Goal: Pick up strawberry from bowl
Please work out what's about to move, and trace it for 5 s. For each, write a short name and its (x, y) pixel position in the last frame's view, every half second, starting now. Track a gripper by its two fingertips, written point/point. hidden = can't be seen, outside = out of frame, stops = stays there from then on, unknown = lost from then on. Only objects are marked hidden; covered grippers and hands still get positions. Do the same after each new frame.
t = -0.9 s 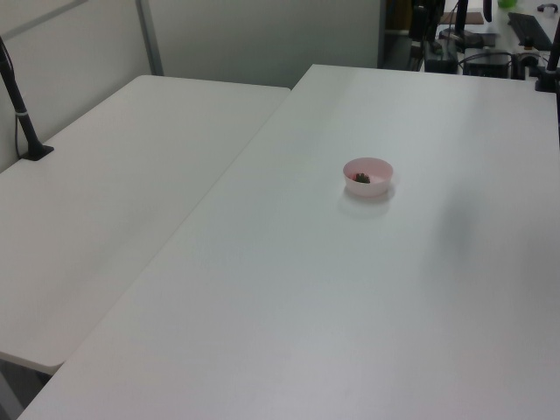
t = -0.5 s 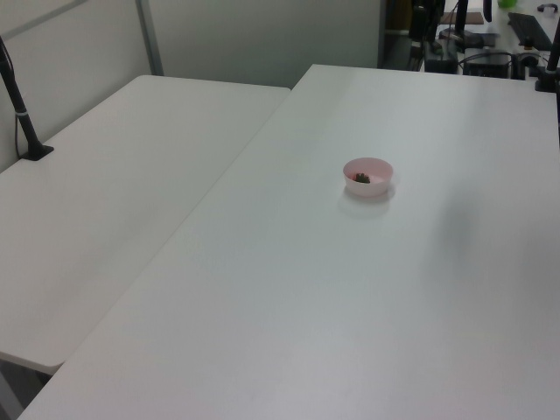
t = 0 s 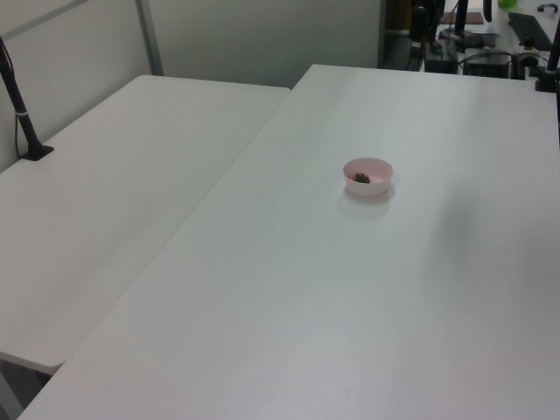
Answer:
red strawberry: (361, 180) (361, 180) (361, 180) (361, 180) (361, 180) (360, 180) (359, 178) (357, 162) (375, 130) (382, 126) (382, 145)
gripper: (428, 43)/(416, 58) (424, 71)/(414, 89) (401, 114)/(383, 132) (389, 155)/(358, 163) (379, 171)/(352, 172) (376, 180)/(351, 181) (369, 182)/(352, 183) (364, 168)/(348, 169) (380, 131)/(367, 135) (383, 125)/(375, 132) (375, 139)/(368, 149)

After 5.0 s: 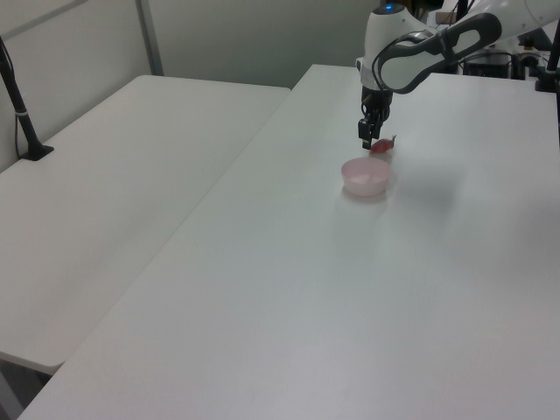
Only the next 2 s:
red strawberry: (382, 146) (391, 146) (397, 145) stops
gripper: (375, 139)/(367, 149) (376, 109)/(361, 125) (407, 65)/(391, 79) (436, 41)/(417, 54) (435, 46)/(422, 59)

